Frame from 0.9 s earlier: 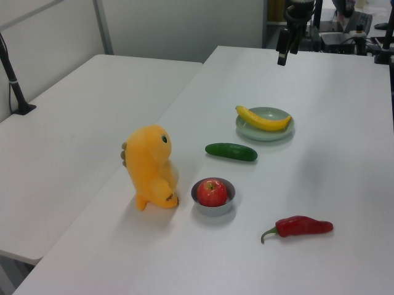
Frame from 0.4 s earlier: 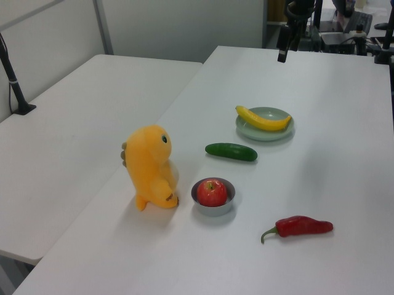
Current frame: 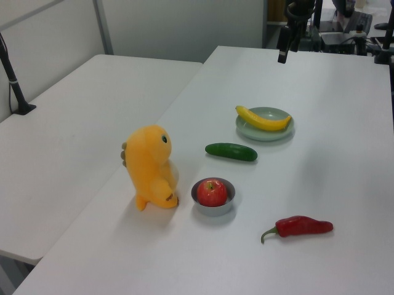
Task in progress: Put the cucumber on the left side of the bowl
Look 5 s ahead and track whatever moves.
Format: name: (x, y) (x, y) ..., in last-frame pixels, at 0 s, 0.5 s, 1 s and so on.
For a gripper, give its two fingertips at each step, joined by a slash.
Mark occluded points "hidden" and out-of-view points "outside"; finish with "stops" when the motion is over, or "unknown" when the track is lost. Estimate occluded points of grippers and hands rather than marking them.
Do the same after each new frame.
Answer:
green cucumber: (231, 152) (231, 152) (231, 152) (231, 152) (231, 152) (230, 148) (230, 131) (233, 162) (215, 203) (210, 210) (206, 221)
gripper: (293, 53)/(282, 63) (280, 70)/(270, 81) (262, 99)/(252, 112) (245, 123)/(236, 136) (240, 144)/(233, 158) (236, 147)/(232, 156) (236, 129)/(232, 138) (240, 158)/(237, 168) (223, 202)/(217, 211) (214, 210)/(207, 220) (215, 210)/(207, 224)

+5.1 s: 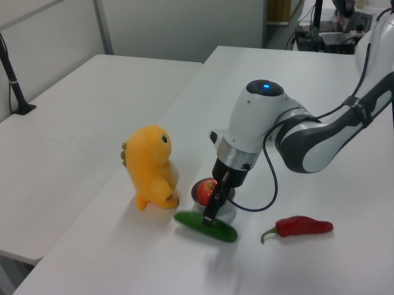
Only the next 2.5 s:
gripper: (216, 207)/(206, 224) (214, 200)/(203, 220) (236, 147)/(227, 169) (274, 100)/(268, 120) (290, 65)/(278, 79) (292, 59)/(279, 71)

